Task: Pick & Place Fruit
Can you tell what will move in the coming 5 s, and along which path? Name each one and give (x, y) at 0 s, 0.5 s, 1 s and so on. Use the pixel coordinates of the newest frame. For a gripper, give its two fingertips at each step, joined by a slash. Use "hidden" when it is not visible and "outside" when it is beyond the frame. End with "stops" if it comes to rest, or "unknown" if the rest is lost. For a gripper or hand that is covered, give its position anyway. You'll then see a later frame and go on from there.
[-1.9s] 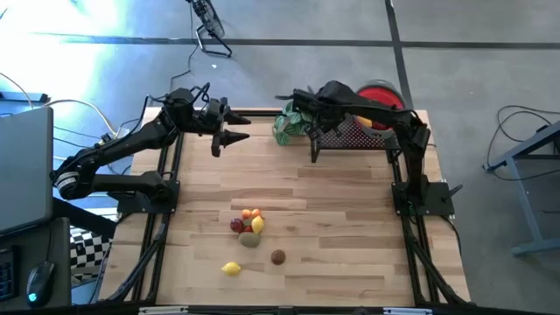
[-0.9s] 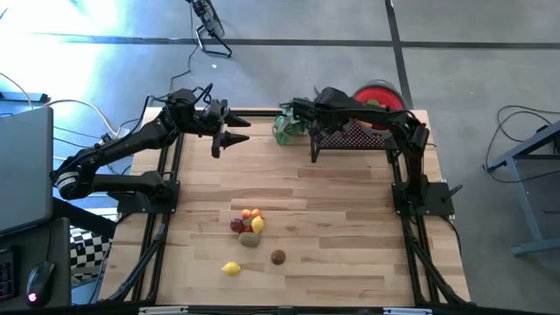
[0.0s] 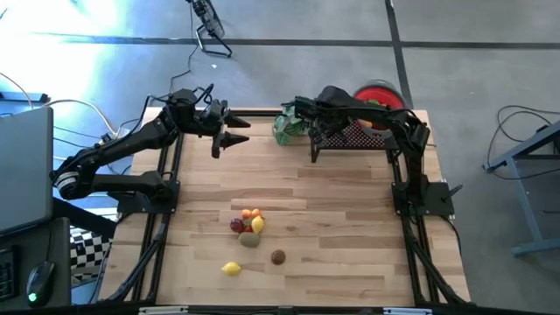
robot's left gripper: (250, 126)/(249, 138) (250, 126)/(249, 138) (250, 126)/(249, 138) (250, 128)/(249, 139) (250, 129)/(248, 140) (251, 138)/(250, 150) (230, 146)/(227, 156) (211, 158)/(210, 163) (212, 161)/(212, 163) (226, 183)/(226, 183) (233, 202)/(233, 202)
robot's right gripper: (338, 131)/(342, 128) (339, 129)/(341, 128) (336, 126)/(337, 125) (305, 131)/(305, 131) (293, 155)/(293, 155) (289, 166)/(289, 166) (289, 175)/(289, 175) (289, 167)/(289, 167) stops

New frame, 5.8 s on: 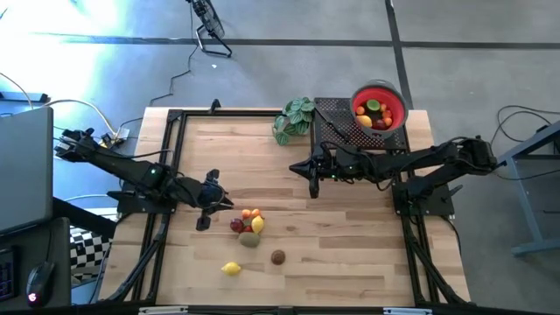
robot's left gripper: (233, 204)/(233, 207) (235, 196)/(234, 212) (237, 201)/(235, 216) (236, 208)/(234, 223) (238, 211)/(236, 226) (238, 215)/(235, 230) (238, 219)/(235, 233) stops

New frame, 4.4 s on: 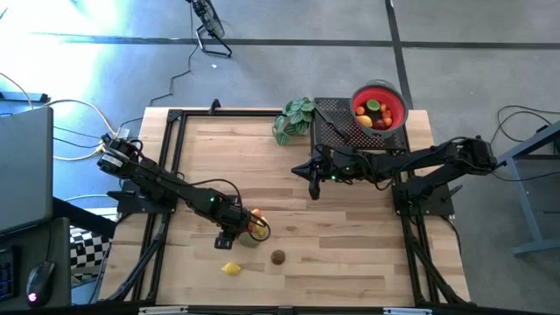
dark red plum: hidden hidden hidden (240, 208) (246, 185) (258, 151) (265, 139) stops
robot's left gripper: (237, 221)/(235, 235) (237, 221)/(235, 234) (237, 221)/(235, 234) (235, 207)/(234, 218) (243, 181)/(244, 191) (262, 146)/(264, 154) (268, 140)/(270, 145) stops
robot's right gripper: (291, 170)/(291, 170) (291, 170)/(291, 170) (291, 170)/(291, 170) (292, 173)/(292, 172) (291, 177)/(291, 177) (288, 169)/(288, 169) (289, 153)/(289, 149) (279, 167)/(283, 145) (269, 158)/(275, 136) (268, 160)/(274, 137) (257, 154)/(263, 132)

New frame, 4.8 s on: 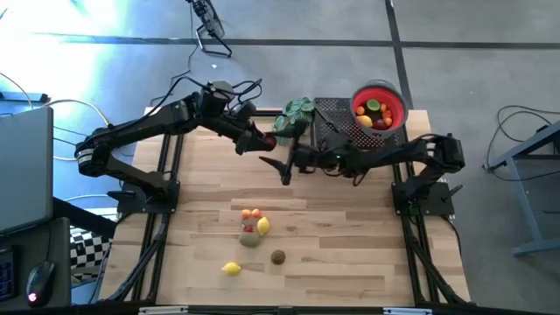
robot's left gripper: (271, 143)/(272, 148) (270, 143)/(272, 149) (270, 143)/(272, 149) (270, 142)/(272, 148) (270, 138)/(273, 147) (267, 112)/(267, 124) (254, 89)/(257, 102) (252, 94)/(255, 108) stops
robot's right gripper: (261, 157)/(266, 135) (257, 153)/(263, 133) (259, 149)/(263, 134) (259, 148)/(263, 134) (259, 147)/(263, 133) (266, 134)/(273, 122) (313, 101)/(325, 92) (349, 87)/(362, 81) (357, 94)/(369, 90) (357, 101)/(368, 97) (357, 101)/(372, 96)

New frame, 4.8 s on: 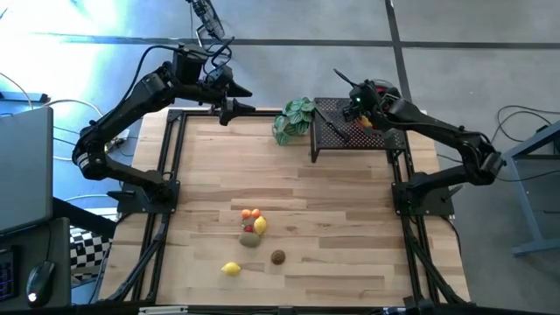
robot's left gripper: (251, 96)/(255, 110) (251, 95)/(255, 109) (250, 95)/(254, 109) (249, 143)/(249, 153) (251, 189)/(249, 197) (252, 203)/(250, 211) (250, 213)/(250, 223) (246, 233)/(247, 242) (245, 239)/(246, 248) (247, 231)/(247, 241) (247, 227)/(245, 243)
robot's right gripper: (357, 101)/(370, 97) (354, 98)/(369, 92) (323, 125)/(326, 119) (316, 152)/(316, 151) (314, 152)/(314, 151) (305, 157)/(305, 156) (301, 175)/(301, 175) (301, 190)/(301, 189) stops

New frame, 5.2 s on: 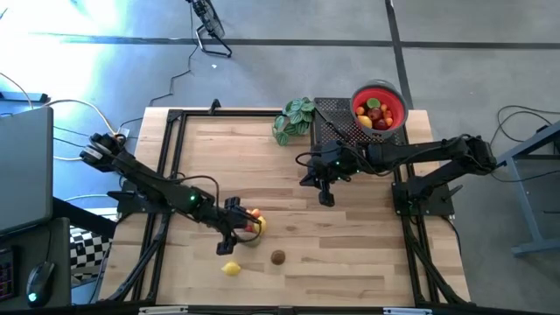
olive green kiwi: (249, 239) (252, 238) (253, 238) (254, 238) (254, 238) (254, 238) (254, 238) (254, 238) (255, 238) (258, 239) (278, 225)
robot's left gripper: (247, 224)/(245, 240) (245, 228)/(244, 243) (246, 230)/(245, 245) (250, 232)/(249, 248) (250, 232)/(248, 247) (249, 232)/(248, 247) (250, 231)/(248, 247) (249, 232)/(248, 246) (249, 233)/(248, 245) (252, 234)/(251, 246) (272, 224)/(272, 236)
robot's right gripper: (300, 184)/(300, 184) (300, 184)/(300, 183) (300, 184)/(300, 183) (300, 184)/(300, 183) (300, 184)/(300, 183) (300, 184)/(300, 183) (300, 184)/(300, 183) (300, 184)/(300, 183) (300, 184)/(300, 183) (301, 184)/(301, 184) (315, 191)/(315, 190)

